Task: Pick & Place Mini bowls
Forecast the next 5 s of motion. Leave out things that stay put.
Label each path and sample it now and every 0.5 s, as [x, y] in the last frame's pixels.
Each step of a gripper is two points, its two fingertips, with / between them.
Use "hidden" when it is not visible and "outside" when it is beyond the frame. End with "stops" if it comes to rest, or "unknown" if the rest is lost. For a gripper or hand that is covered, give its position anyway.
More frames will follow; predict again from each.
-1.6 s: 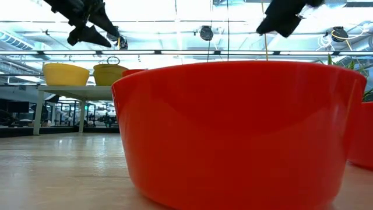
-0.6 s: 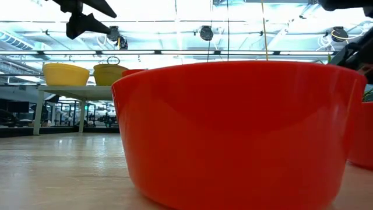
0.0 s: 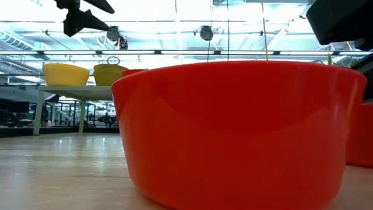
red mini bowl: [363, 135] hidden hidden hidden hidden hidden hidden hidden hidden [167, 37] [156, 48]
robot's left gripper: [111, 29]/[114, 13] [112, 29]/[114, 13] [112, 30]/[116, 16] [113, 33]/[117, 20] [120, 53]/[119, 43] [153, 61]/[141, 61] [158, 114]/[147, 119] [155, 124]/[143, 129] [154, 121]/[154, 121] [182, 49]/[182, 49] [155, 42]/[156, 42]
robot's right gripper: outside [254, 153]/[253, 153] [175, 136]/[175, 136] [161, 127]/[160, 126] [193, 45]/[187, 52] outside outside outside outside stops

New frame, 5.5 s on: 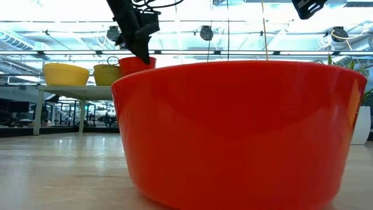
red mini bowl: [138, 67] [138, 71] [138, 76] stops
red mini bowl: [238, 134] [238, 134] [238, 134] [238, 134] [238, 134] [238, 134] [238, 134] [240, 135] [235, 130] [212, 108] [174, 48]
robot's left gripper: [148, 64]/[149, 64] [148, 64]/[149, 64] [148, 63]/[151, 63] [170, 40]/[165, 30] [154, 68]/[125, 62] [160, 83]/[117, 96] [152, 21]/[81, 39] [158, 82]/[84, 99] [153, 108]/[138, 111] [192, 77]/[191, 77] outside

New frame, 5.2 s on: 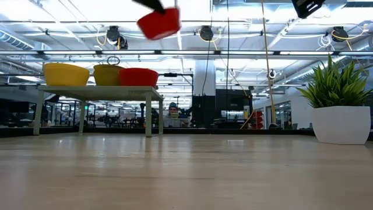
red mini bowl: [159, 23] [139, 58] [139, 66] [139, 71] [139, 75] stops
yellow mini bowl: hidden hidden hidden hidden hidden hidden hidden hidden hidden [335, 111] [241, 111]
robot's left gripper: [166, 11]/[166, 11] [149, 50]/[150, 50] [148, 60]/[148, 60] [147, 59]/[150, 59] [161, 43]/[165, 38] [161, 28]/[164, 19] [160, 24]/[162, 13] [159, 24]/[161, 14] [159, 25]/[161, 14] [160, 24]/[161, 15] [163, 32]/[163, 24]
robot's right gripper: outside outside outside outside outside outside/[372, 16] outside outside outside outside [241, 120]/[241, 121]

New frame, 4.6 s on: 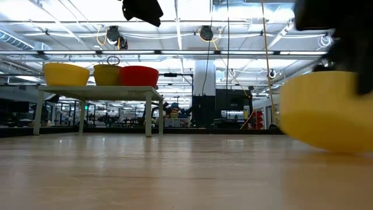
yellow mini bowl: [335, 111] [218, 111] [200, 129] [200, 131] [197, 124] [193, 117] [185, 97] [144, 27] [96, 38] [66, 48] [65, 52]
robot's left gripper: [161, 25]/[162, 16] [163, 32]/[163, 25] [162, 34]/[162, 27] [165, 57]/[159, 53] [177, 104]/[161, 109] [183, 129]/[173, 134] [184, 89]/[183, 89] [154, 24]/[154, 24] [110, 38]/[110, 38] [81, 51]/[82, 51] [80, 53]/[81, 53]
robot's right gripper: [355, 116]/[353, 117] [224, 116]/[224, 116] [218, 119]/[213, 122] [256, 28]/[239, 50] outside outside outside outside outside outside outside/[319, 23]

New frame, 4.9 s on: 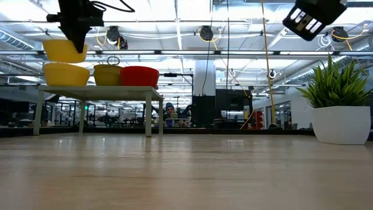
yellow mini bowl: [65, 51] [64, 57] [66, 62] [69, 67] [70, 69] stops
robot's left gripper: [80, 53]/[81, 53] [79, 57]/[79, 57] [82, 67]/[83, 67] [80, 66]/[85, 68] [90, 46]/[97, 47] [84, 24]/[90, 20] [53, 5]/outside [47, 8]/outside [55, 17]/[61, 9] stops
robot's right gripper: outside/[317, 16] [360, 2]/[324, 38] outside/[317, 26] outside/[316, 27] outside outside [296, 30]/[277, 41] [305, 30]/[285, 40] [314, 18]/[294, 30] [320, 22]/[300, 34] [321, 21]/[301, 35]

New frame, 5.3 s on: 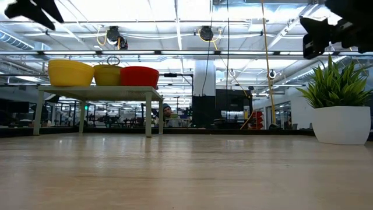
robot's left gripper: [57, 30]/[64, 23] [109, 33]/[110, 22] [115, 47]/[115, 37] [108, 66]/[106, 57] [104, 70]/[103, 62] [104, 70]/[103, 62] [104, 66]/[103, 57] [103, 53]/[103, 43] [101, 47]/[101, 36] [99, 43]/[99, 32] [99, 43]/[99, 32]
robot's right gripper: [323, 31]/[302, 43] [331, 29]/[307, 42] [331, 30]/[307, 42] [330, 31]/[307, 42] [326, 32]/[304, 44] [326, 32]/[304, 44] [328, 28]/[305, 40] [320, 16]/[301, 29] [296, 31]/[286, 40] [288, 39]/[282, 46] [286, 40]/[281, 48]

